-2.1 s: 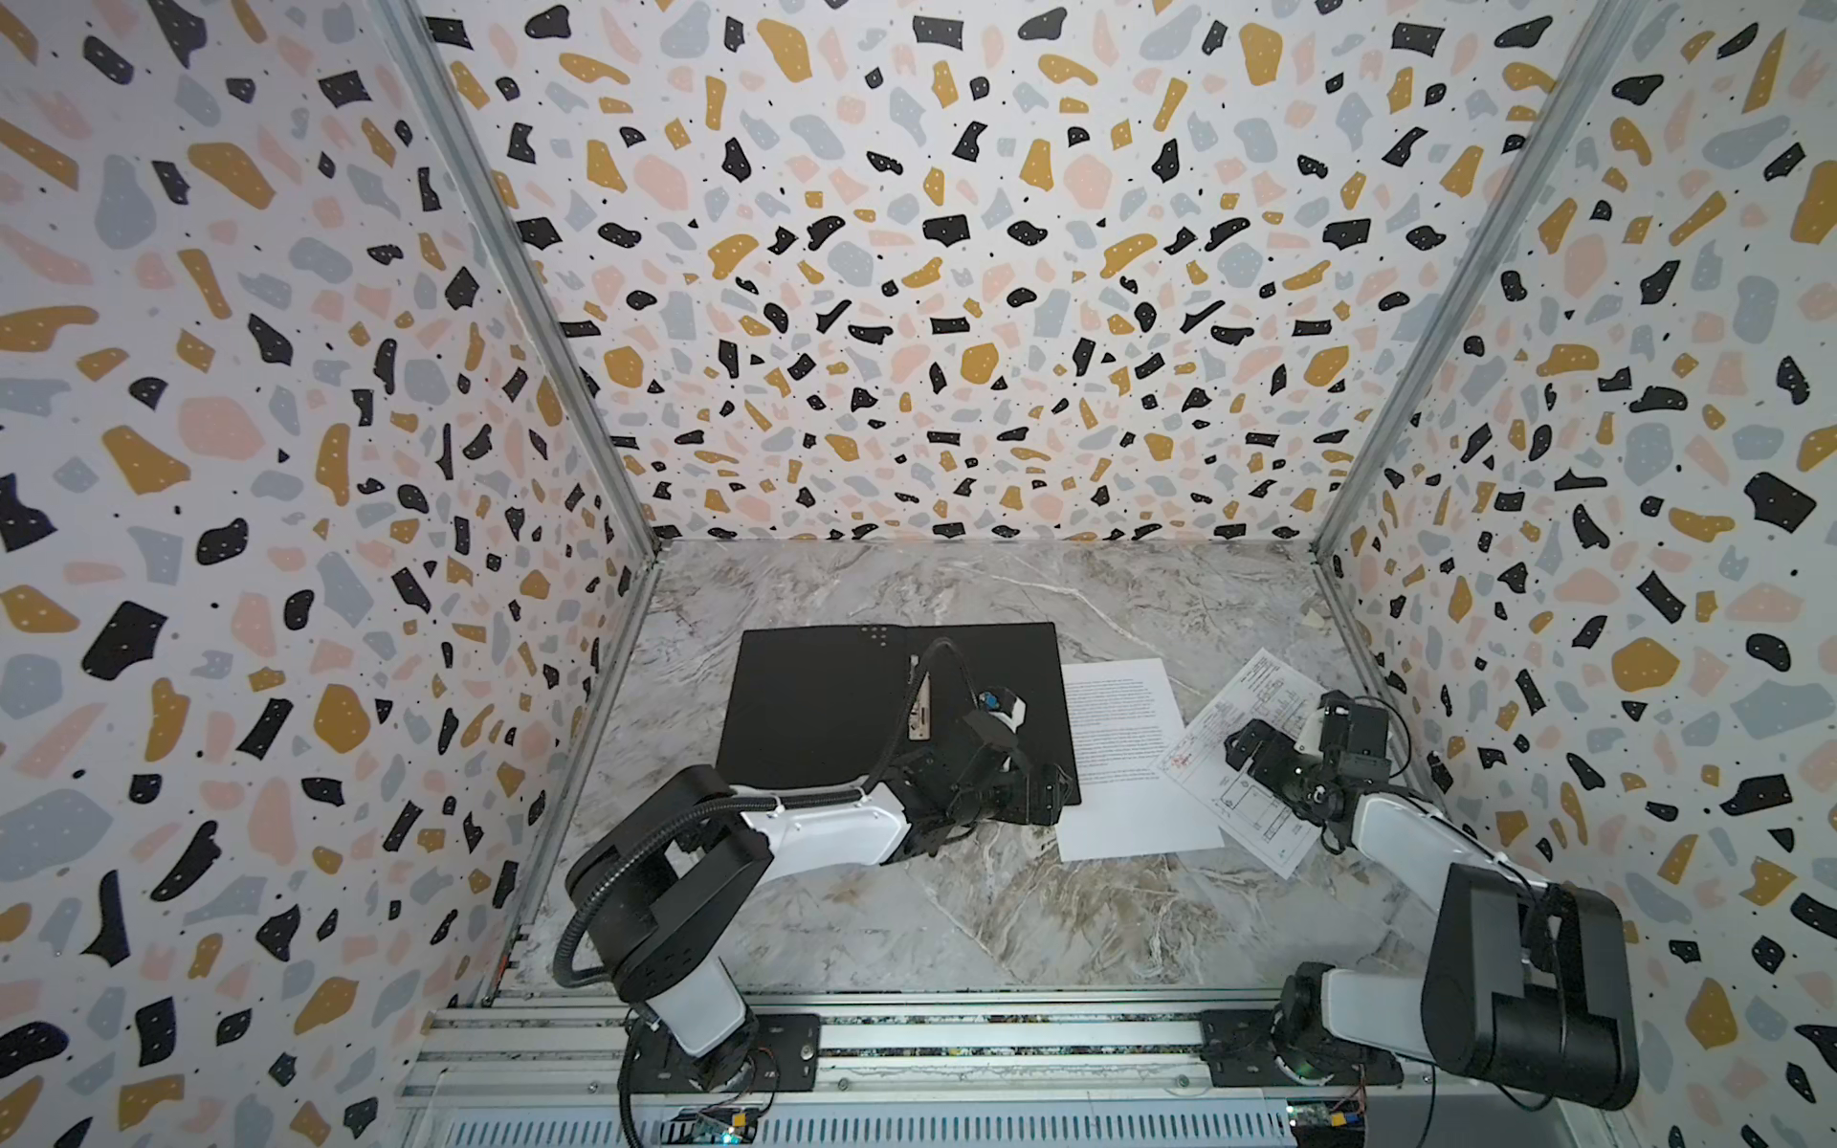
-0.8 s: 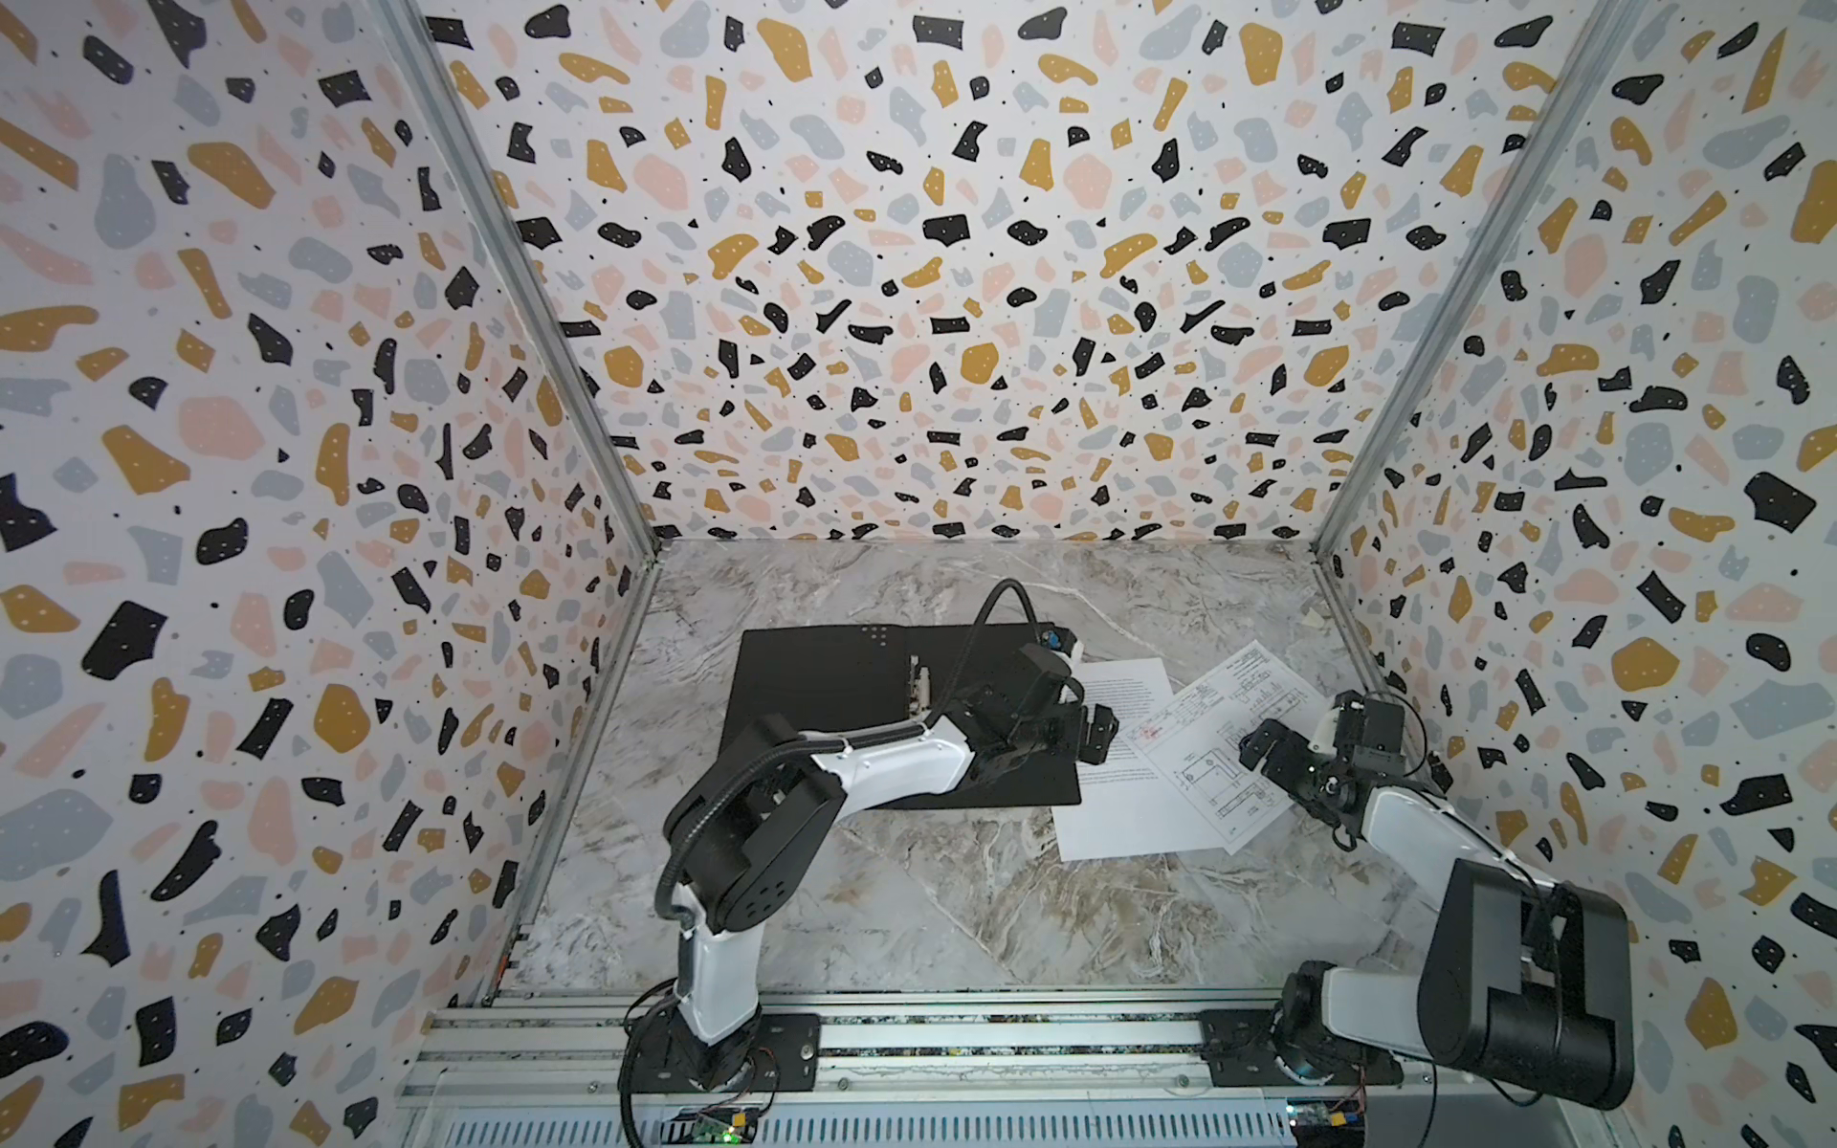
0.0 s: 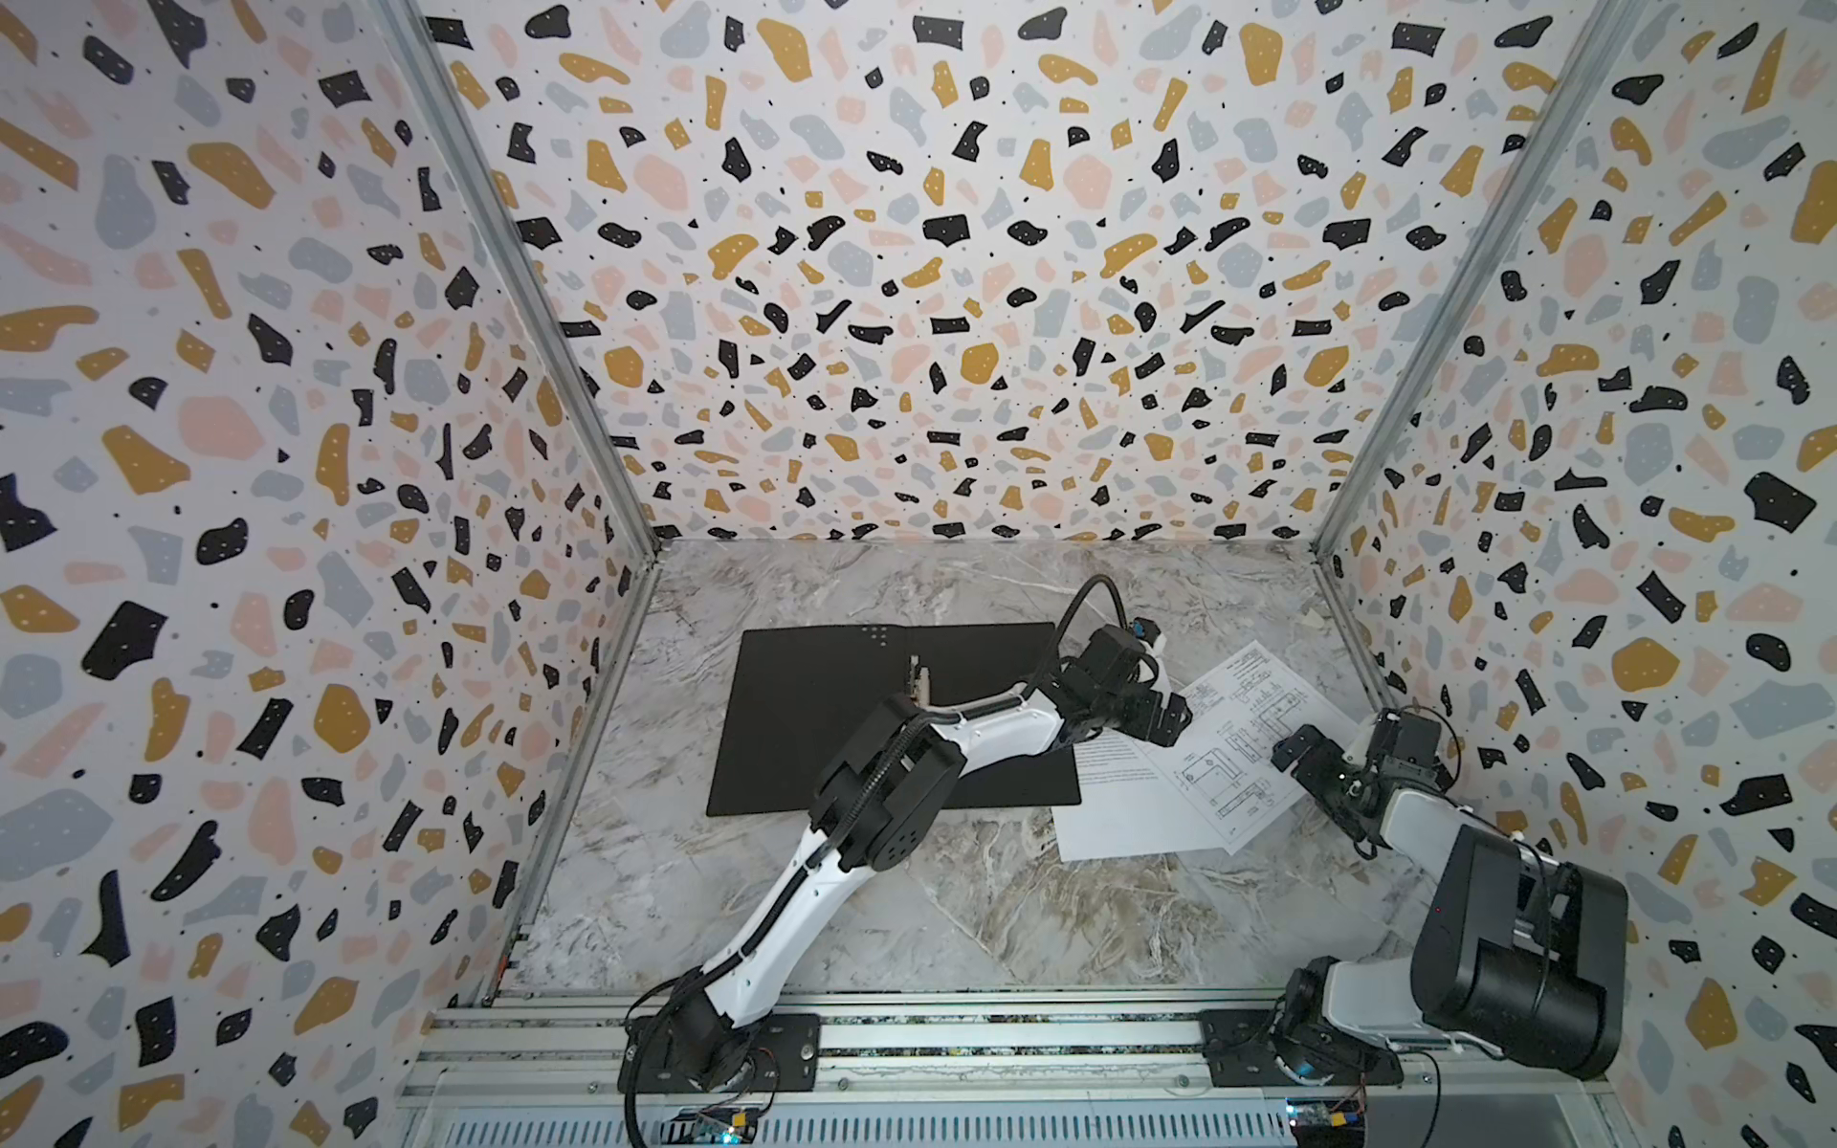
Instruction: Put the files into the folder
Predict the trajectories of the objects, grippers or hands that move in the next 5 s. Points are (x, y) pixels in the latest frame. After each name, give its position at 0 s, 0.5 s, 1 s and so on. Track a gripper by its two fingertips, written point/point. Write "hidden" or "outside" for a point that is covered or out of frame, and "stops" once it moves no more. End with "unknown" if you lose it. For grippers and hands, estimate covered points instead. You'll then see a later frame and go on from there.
white sheet with diagrams: (1246, 740) (1243, 738) (1230, 731) (1226, 729) (1224, 730) (1223, 732) (1219, 730) (1211, 725) (1203, 723) stops
left gripper: (1174, 740)/(1188, 709) (1174, 755)/(1188, 726) (1167, 764)/(1182, 733) (1162, 769)/(1177, 740) (1162, 768)/(1177, 739) (1162, 767)/(1177, 738) (1166, 771)/(1182, 741) (1174, 776)/(1189, 749) stops
right gripper: (1274, 763)/(1286, 738) (1269, 749)/(1280, 723) (1262, 736)/(1270, 713) (1257, 729)/(1263, 706) (1258, 734)/(1264, 711) (1260, 739)/(1266, 716) (1252, 736)/(1257, 716) (1245, 731)/(1248, 713) (1234, 726)/(1239, 711) (1227, 724)/(1231, 710) (1220, 723)/(1223, 709)

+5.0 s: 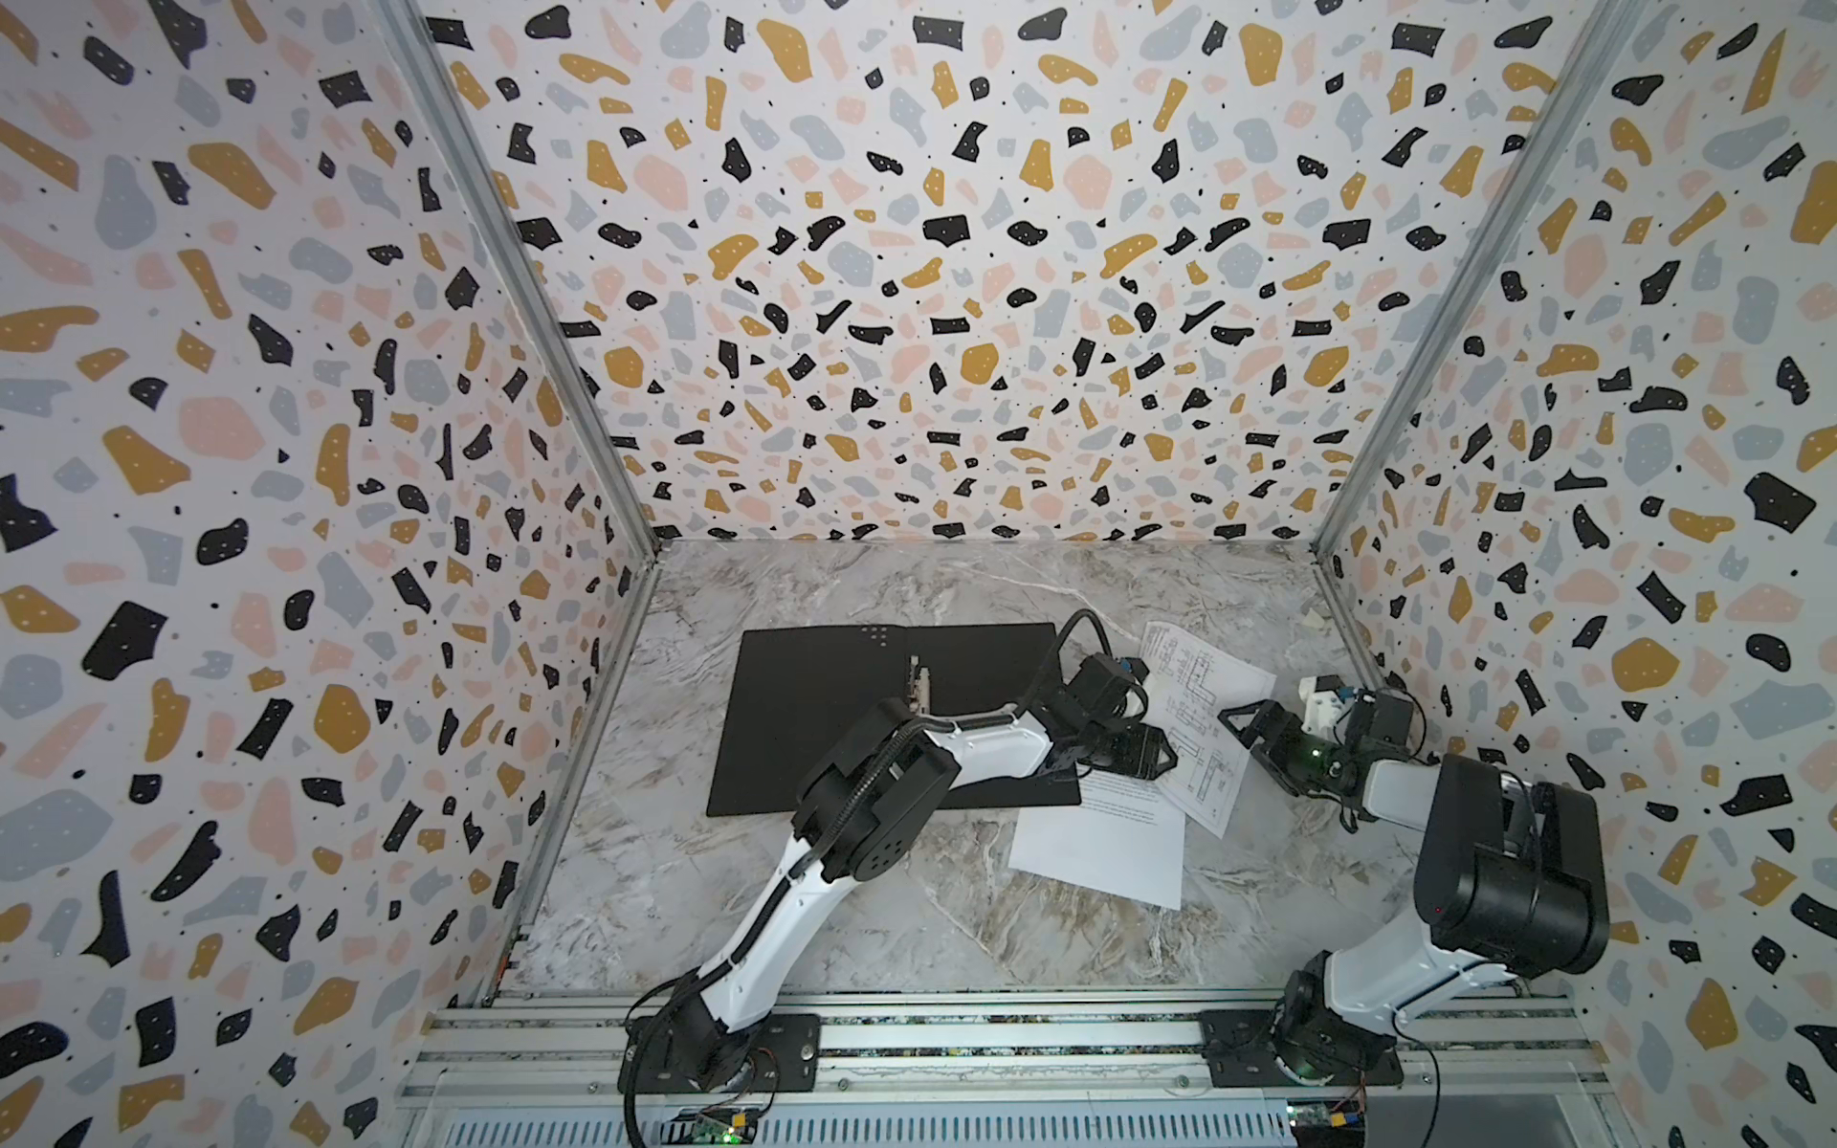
left gripper: (1165, 772)/(1177, 755) (1165, 764)/(1174, 749) (1163, 750)/(1169, 738) (1169, 740)/(1175, 731) (1171, 735)/(1177, 727) (1169, 733)/(1175, 724) (1164, 719)/(1170, 711) stops
right gripper: (1220, 723)/(1223, 709) (1228, 726)/(1231, 714) (1236, 740)/(1239, 728) (1228, 745)/(1229, 736) (1226, 748)/(1226, 738) (1228, 753)/(1226, 742) (1235, 780)/(1223, 750) (1229, 798)/(1216, 756) (1219, 807)/(1214, 760) (1221, 814)/(1216, 763) (1233, 805)/(1221, 761)

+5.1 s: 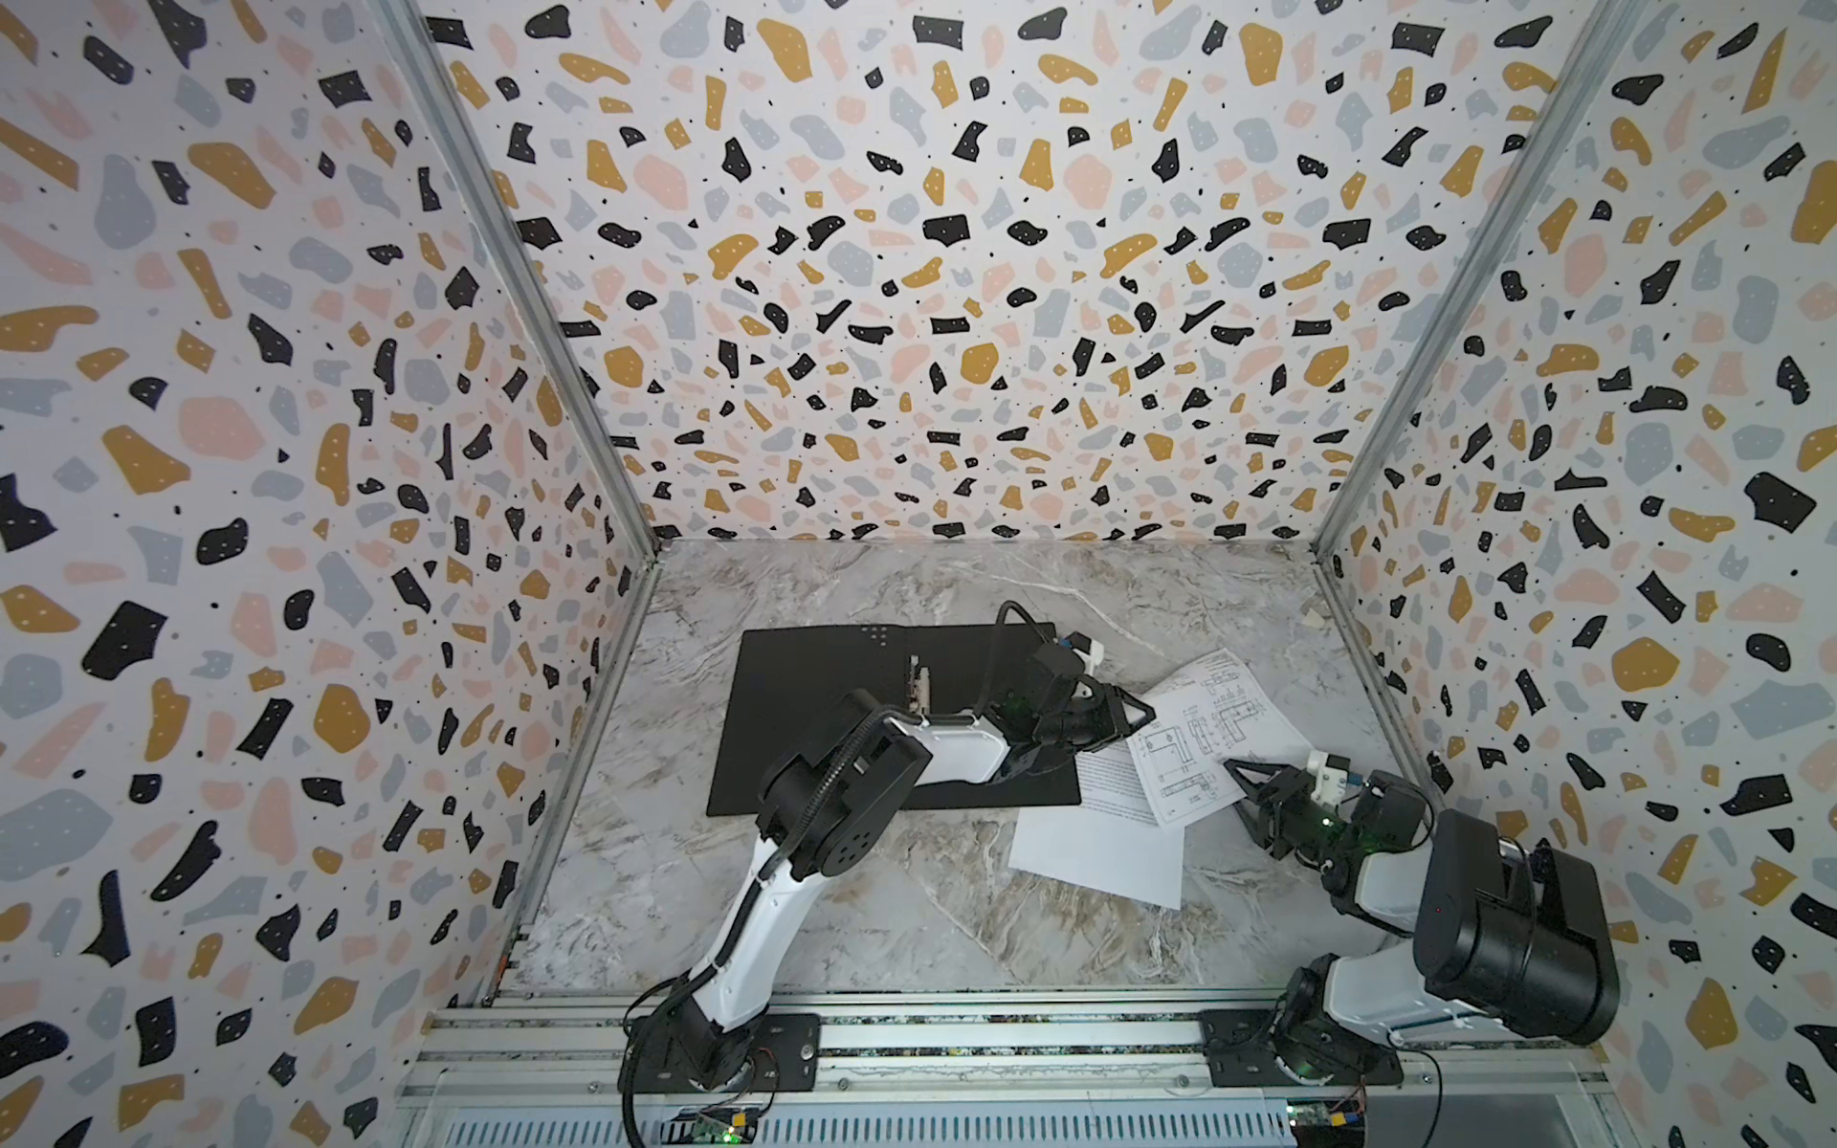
white sheet with diagrams: (1208, 735) (1214, 729) (1220, 729) (1222, 724) (1225, 721) (1220, 707) (1164, 677) (1054, 638) (980, 632) (1001, 715) (1007, 717)
left gripper: (1151, 720)/(1157, 712) (1148, 723)/(1154, 715) (1145, 726)/(1151, 717) (1139, 737)/(1144, 722) (1132, 732)/(1138, 708) (1090, 717)/(1093, 687) (992, 712)/(993, 680) (895, 718)/(896, 689) (860, 731)/(860, 706) (869, 729)/(869, 706) (880, 728)/(877, 705)
right gripper: (1237, 801)/(1223, 761) (1243, 778)/(1231, 755) (1243, 761)/(1237, 749) (1245, 747)/(1244, 740) (1250, 733)/(1250, 727) (1248, 703)/(1248, 697) (1177, 656)/(1177, 650) (1058, 613)/(1058, 607) (1004, 619)/(1004, 613) (1050, 719)/(1050, 713) (1058, 725)/(1058, 719)

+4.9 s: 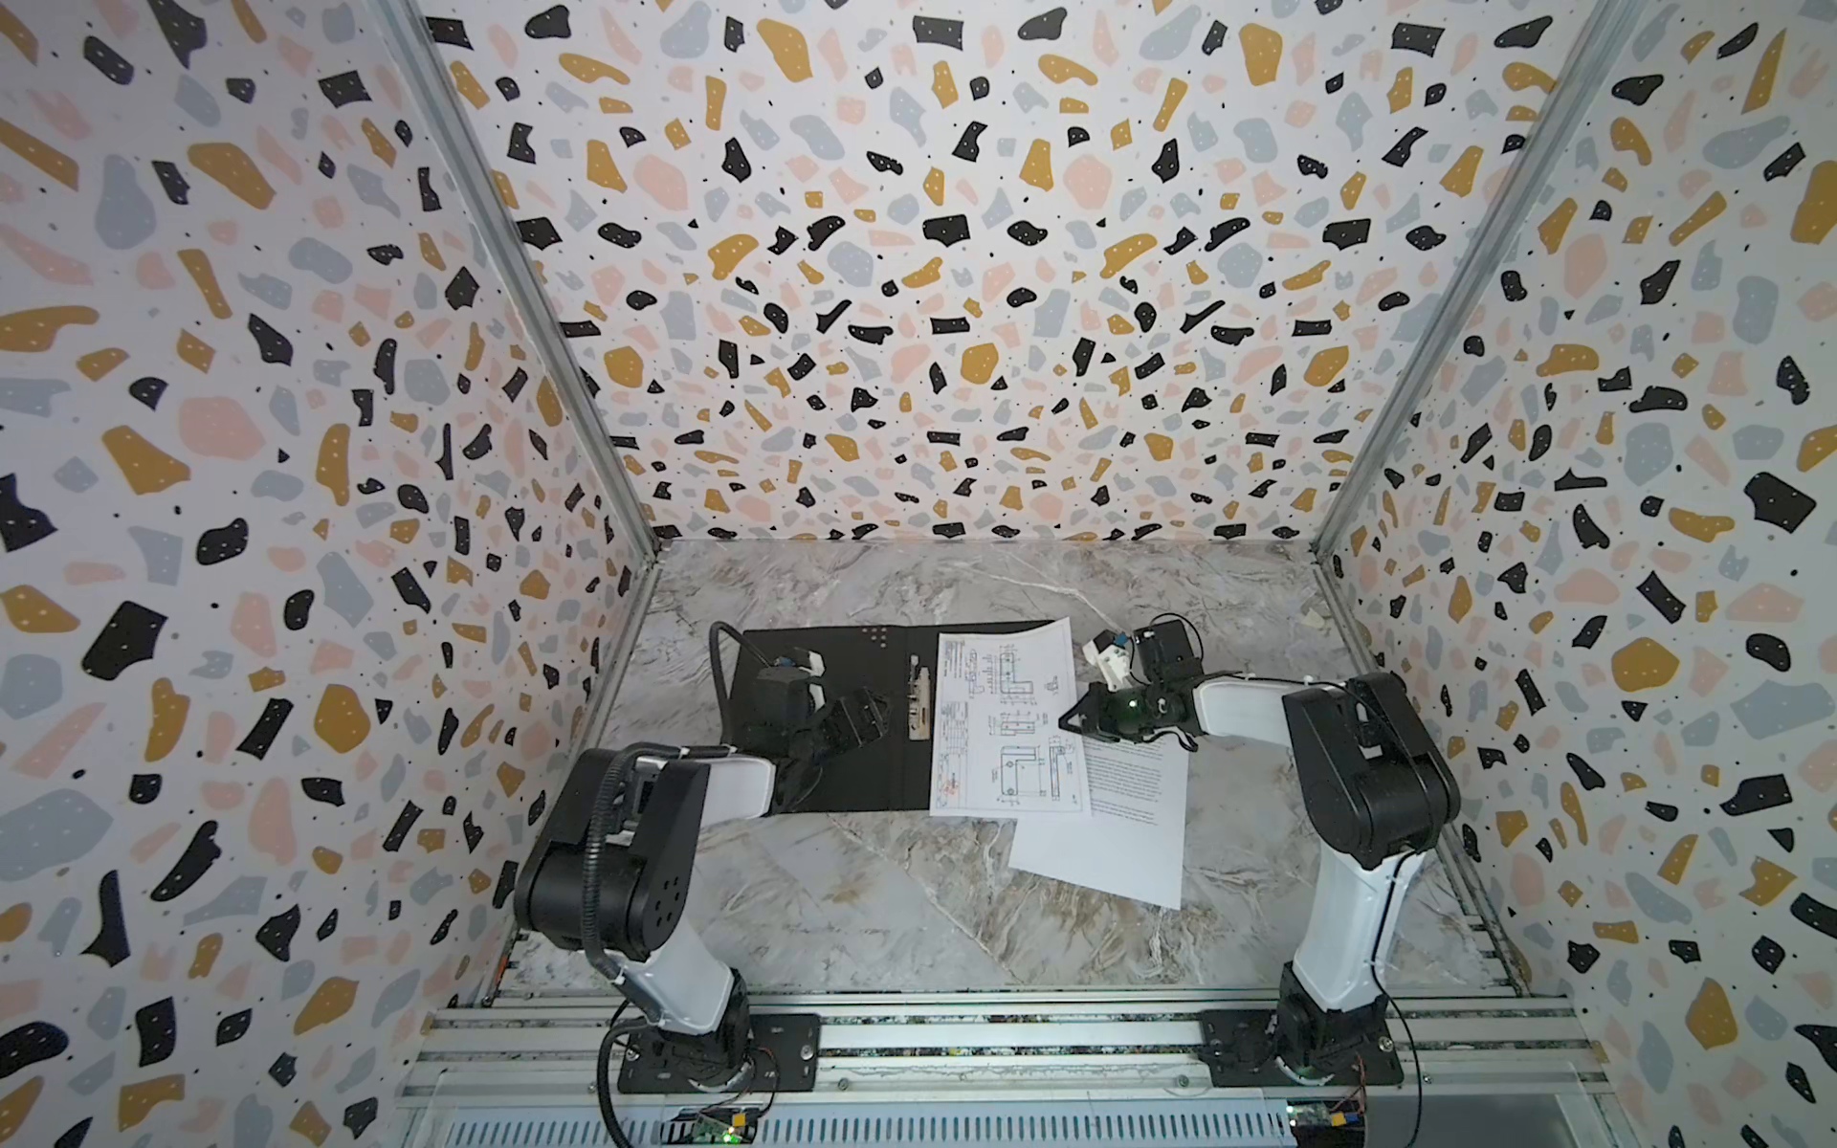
white sheet with diagrams: (1007, 717) (999, 701) (971, 642) (950, 631) (1001, 693) (994, 700) stops
right gripper: (1059, 726)/(1059, 720) (1042, 700)/(1042, 694) (976, 616)/(976, 610) (963, 625)/(963, 620) (1041, 687)/(1041, 681) (1036, 692)/(1036, 686) (1033, 696)/(1033, 690) (1033, 697)/(1033, 692) (1033, 697)/(1034, 691) (1033, 695)/(1036, 685) (1048, 701)/(1052, 688)

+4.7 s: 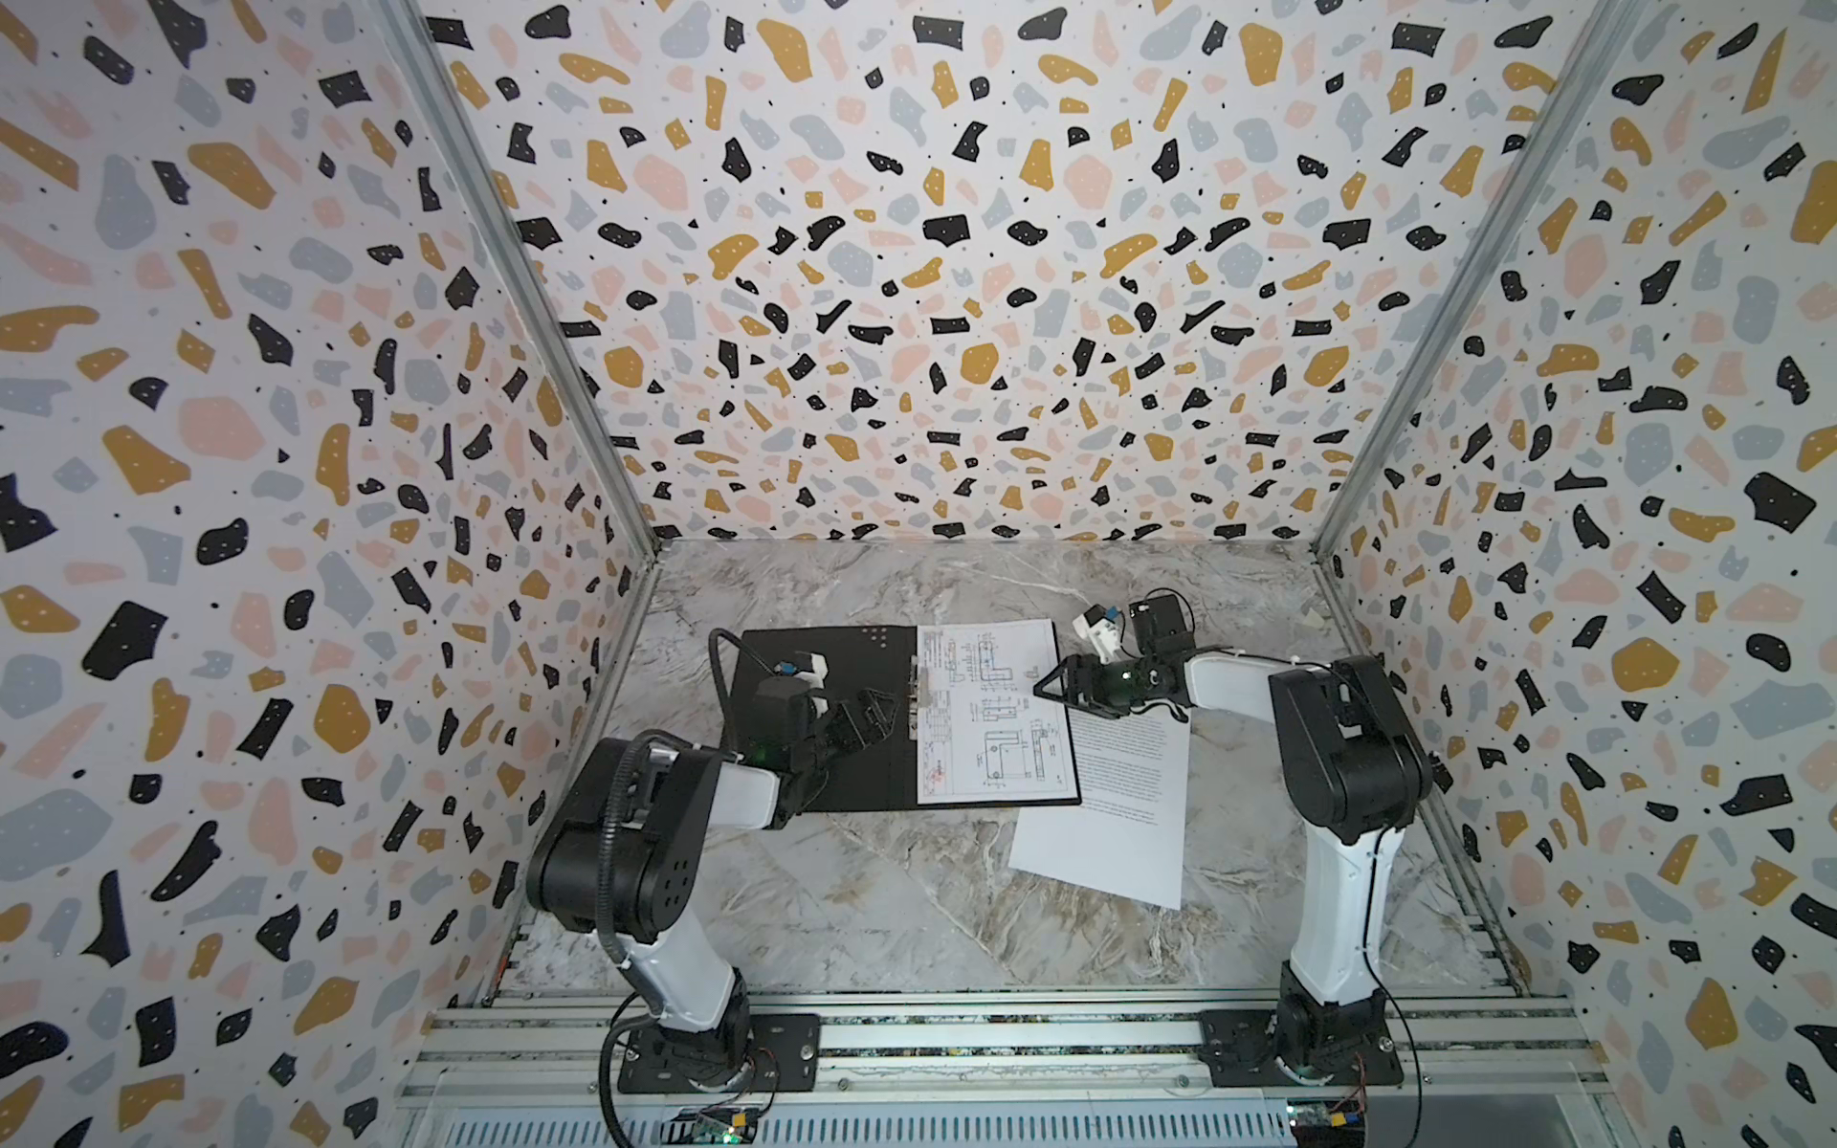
white sheet with printed text: (1114, 784) (1114, 786) (1114, 786) (1121, 788) (1134, 792) (1137, 794) (1139, 795) (1143, 790) (1150, 781) stops
left gripper: (890, 726)/(887, 703) (886, 736)/(883, 711) (897, 755)/(896, 728) (935, 786)/(936, 755) (987, 824)/(990, 786) (1036, 857)/(1047, 818) (1065, 878)/(1079, 840) (1080, 881)/(1096, 844) (1095, 882)/(1113, 845) (1105, 883)/(1122, 847) (1112, 881)/(1129, 847)
right gripper: (1033, 695)/(1036, 683) (1058, 705)/(1063, 691) (1071, 720)/(1078, 703) (1086, 731)/(1095, 711) (1108, 735)/(1119, 715) (1145, 747)/(1155, 728) (1178, 763)/(1188, 746) stops

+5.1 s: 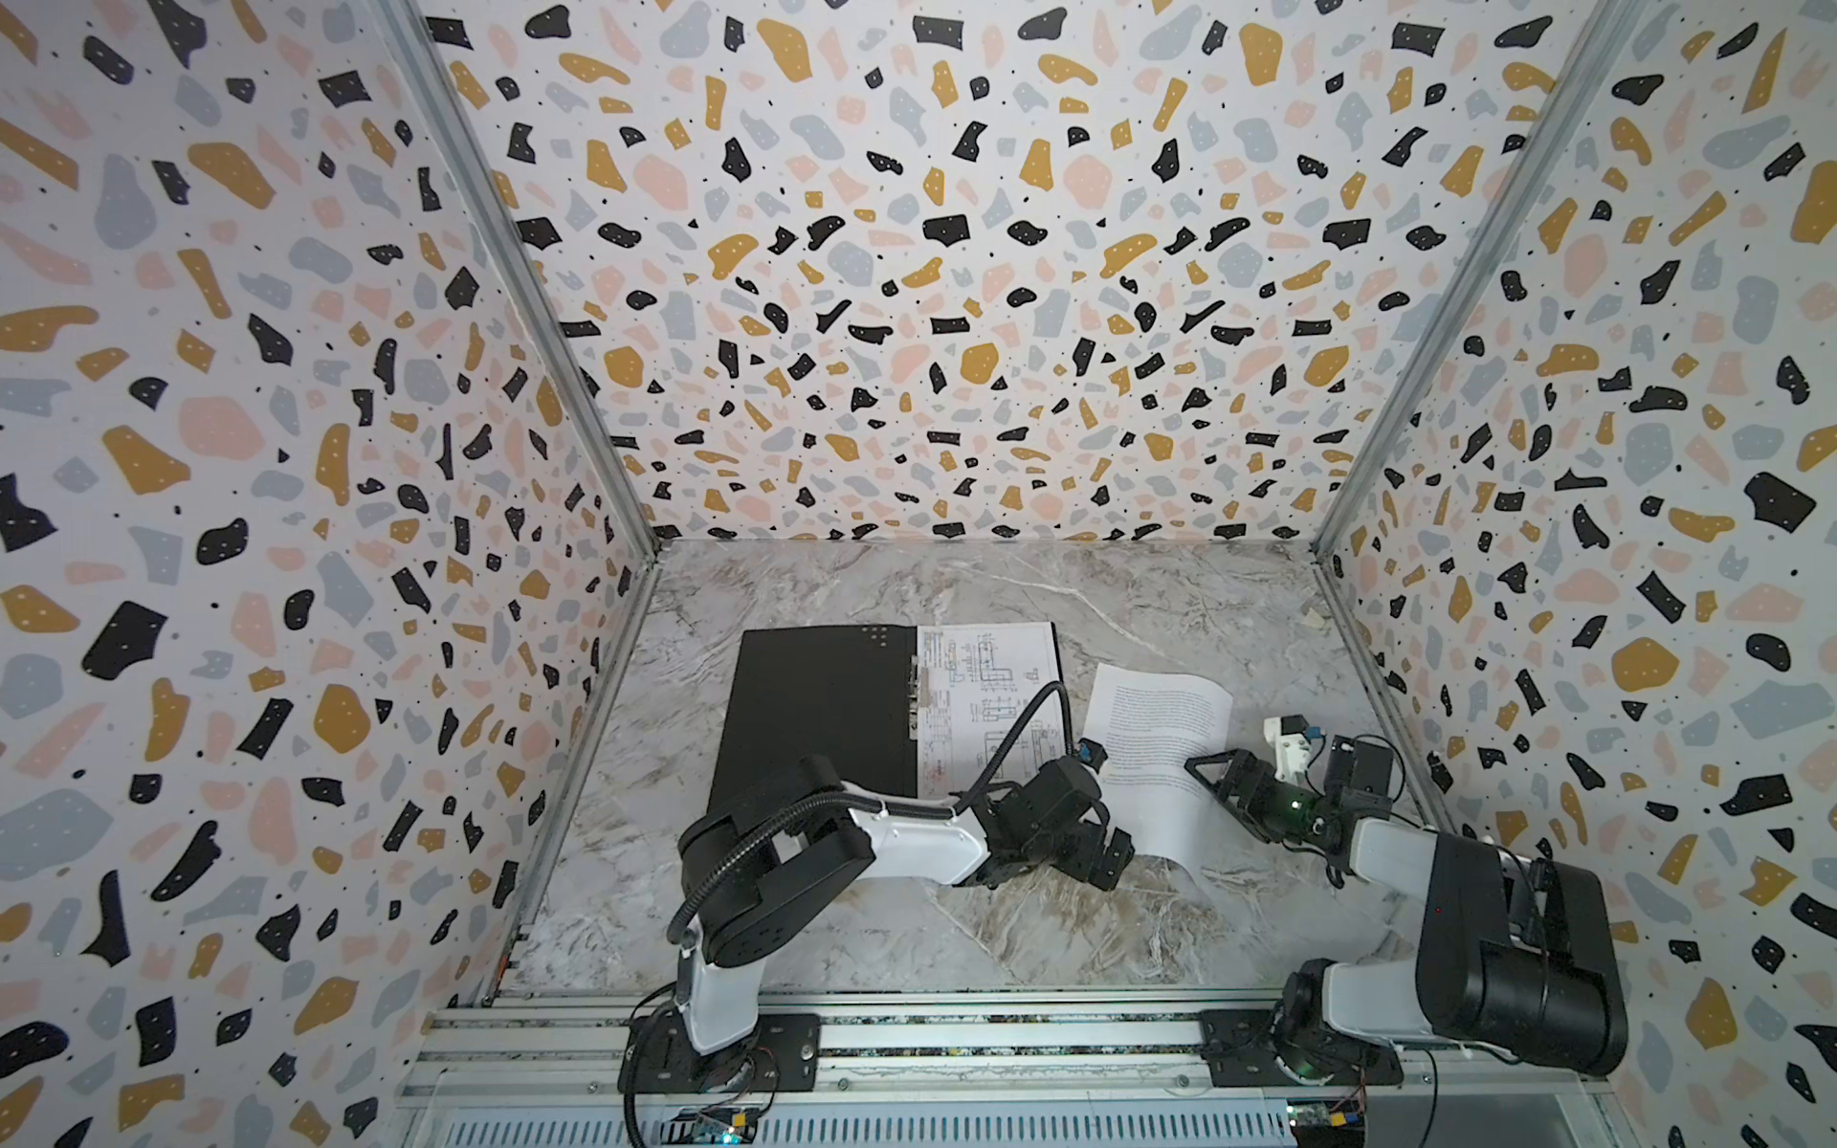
left gripper: (1114, 881)/(1131, 847) (1116, 881)/(1135, 845) (1119, 881)/(1139, 844) (1119, 882)/(1140, 844) (1119, 884)/(1142, 846) (1124, 901)/(1147, 864) (1125, 912)/(1146, 872) (1117, 928)/(1139, 886) (1119, 939)/(1142, 898) (1144, 925)/(1165, 890) (1157, 892)/(1161, 865)
right gripper: (1185, 769)/(1191, 758) (1179, 772)/(1183, 762) (1172, 775)/(1175, 766) (1159, 779)/(1162, 768) (1157, 786)/(1162, 774) (1157, 786)/(1162, 775) (1157, 804)/(1162, 792) stops

